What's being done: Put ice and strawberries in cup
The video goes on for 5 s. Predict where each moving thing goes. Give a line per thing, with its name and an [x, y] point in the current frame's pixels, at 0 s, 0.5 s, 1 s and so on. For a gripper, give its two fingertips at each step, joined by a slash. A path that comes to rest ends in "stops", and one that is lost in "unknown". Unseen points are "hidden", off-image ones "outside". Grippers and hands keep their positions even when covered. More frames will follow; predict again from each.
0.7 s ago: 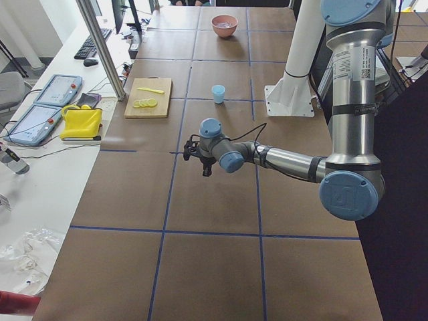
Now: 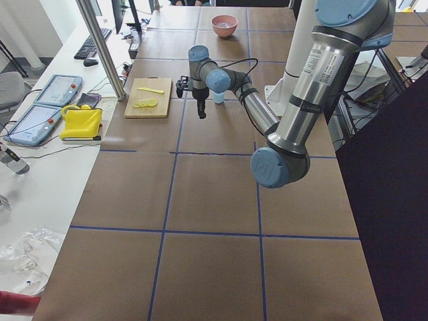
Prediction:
black robot gripper: [203, 119]/[202, 118] [207, 109]/[207, 108] [212, 99]/[212, 98] [216, 89]/[216, 88] [218, 91]/[218, 89] [219, 100]/[218, 98] [206, 129]/[203, 126] [194, 160]/[190, 155] [190, 195]/[188, 190] [186, 230]/[187, 225] [184, 247]/[187, 242]

